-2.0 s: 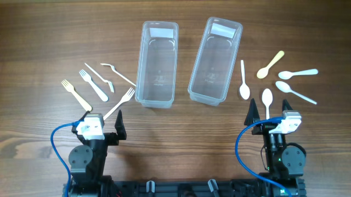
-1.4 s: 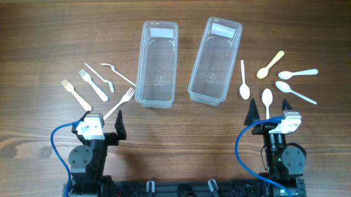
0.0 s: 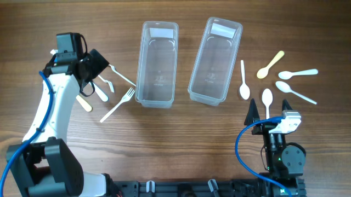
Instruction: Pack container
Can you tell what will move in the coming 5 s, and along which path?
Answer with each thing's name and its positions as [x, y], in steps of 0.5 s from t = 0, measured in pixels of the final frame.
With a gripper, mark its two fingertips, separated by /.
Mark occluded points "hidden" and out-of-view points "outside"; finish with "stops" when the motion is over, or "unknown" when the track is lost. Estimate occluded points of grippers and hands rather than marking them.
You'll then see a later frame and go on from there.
white plastic fork: [100, 77] [100, 77] [100, 77] [101, 77] [103, 77] [98, 73] [122, 61] [155, 73] [158, 74] stops
white plastic fork: [118, 73] [118, 73] [118, 73] [118, 73] [118, 73] [118, 73] [118, 73] [118, 73] [118, 73] [116, 74] [124, 59]
robot's left gripper: [83, 81]/[103, 63] [91, 87]/[101, 73] [99, 80]/[106, 73] [102, 84]/[110, 76] [103, 83]/[110, 75] [107, 82]/[108, 81] [119, 50]/[119, 50] [145, 56]/[161, 53] [105, 68]/[116, 59] [113, 75]/[117, 72] [92, 45]/[92, 45]

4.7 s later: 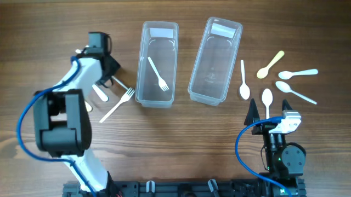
white plastic fork: [112, 76] [131, 48] [149, 72] [153, 80] stops
white plastic fork: [118, 105] [118, 105] [118, 105] [118, 105] [118, 105] [118, 105] [118, 105] [123, 92] [149, 39] [151, 42] [151, 68]
robot's left gripper: [109, 73]/[109, 72] [117, 26]/[117, 26] [138, 43]/[158, 51] [95, 74]/[122, 87] [110, 93]/[128, 106] [118, 102]/[127, 109] [117, 104]/[122, 107] [112, 95]/[112, 95] [154, 40]/[155, 40] [150, 35]/[151, 35] [135, 30]/[154, 33]

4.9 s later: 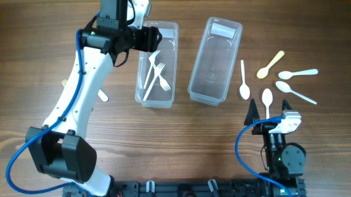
light blue plastic fork: [94, 86] [94, 86] [94, 86] [98, 85] [119, 47] [151, 59] [153, 68] [154, 75] stops
yellow plastic fork: [77, 96] [77, 96] [77, 96] [77, 96] [77, 96] [77, 96] [77, 96] [77, 96] [77, 96] [101, 80] [144, 53]
robot's left gripper: [143, 33]/[161, 37] [75, 69]/[94, 54] [90, 89]/[103, 76] [97, 85]/[97, 84] [120, 44]/[121, 44] [144, 39]/[161, 47] [62, 87]/[83, 66] [69, 95]/[85, 76] [72, 97]/[86, 81] [84, 85]/[84, 85] [146, 48]/[147, 48]

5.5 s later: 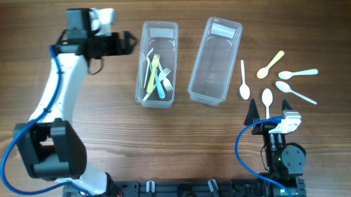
white plastic spoon: [244, 83] [244, 83] [244, 83] [244, 83] [244, 83] [244, 83] [244, 83] [242, 70] [239, 54] [211, 67] [201, 73]
robot's left gripper: [114, 42]/[137, 41] [66, 62]/[88, 48] stops
robot's right gripper: [253, 100]/[283, 100] [254, 99]/[284, 99] [257, 24]/[289, 26] [251, 54]/[264, 56] [241, 74]/[252, 75] [240, 74]/[249, 75] [244, 74]/[253, 75] [247, 77]/[248, 77] [260, 40]/[261, 40] [220, 47]/[239, 48] [314, 61]/[324, 88]

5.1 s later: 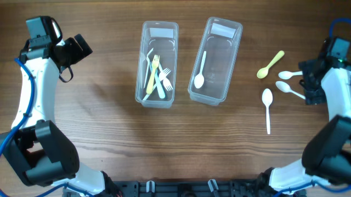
white plastic spoon: [294, 92] [293, 92] [291, 92] [277, 52] [210, 65] [210, 66] stops
long white plastic spoon: [268, 108] [268, 108] [268, 108] [268, 108] [268, 108] [268, 108] [265, 106] [253, 95] [235, 80] [217, 65] [210, 59]
robot's right gripper: [306, 72]/[312, 98] [293, 82]/[291, 101] [290, 92]/[290, 92] [268, 36]/[268, 37] [224, 53]/[241, 55] [267, 78]/[283, 78] [258, 111]/[268, 112] [266, 44]/[266, 44] [215, 45]/[225, 45] [273, 33]/[291, 42] [290, 63]/[293, 79]

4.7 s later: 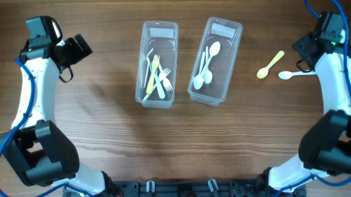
white plastic spoon: [207, 68] [207, 68] [207, 68] [207, 68] [216, 69] stops
long white plastic spoon: [210, 59] [210, 59] [210, 59] [210, 59] [219, 64] [220, 64] [220, 65] stops
thick-handled white plastic spoon: [297, 73] [297, 73] [297, 76] [280, 28] [212, 59] [212, 59] [212, 59] [212, 59] [209, 58] stops
yellow plastic spoon: [270, 66] [270, 66] [270, 66] [270, 66] [270, 66] [270, 66] [270, 58] [269, 40] [240, 46] [218, 54] [220, 56]
robot's right gripper: [303, 46]/[315, 59] [294, 66]/[295, 81] [295, 76]/[296, 77] [276, 28]/[276, 28] [221, 32]/[239, 38] [262, 63]/[272, 74] [271, 68]/[272, 68] [273, 48]/[274, 49] [224, 40]/[225, 40] [227, 23]/[254, 25] [271, 2]/[303, 4]

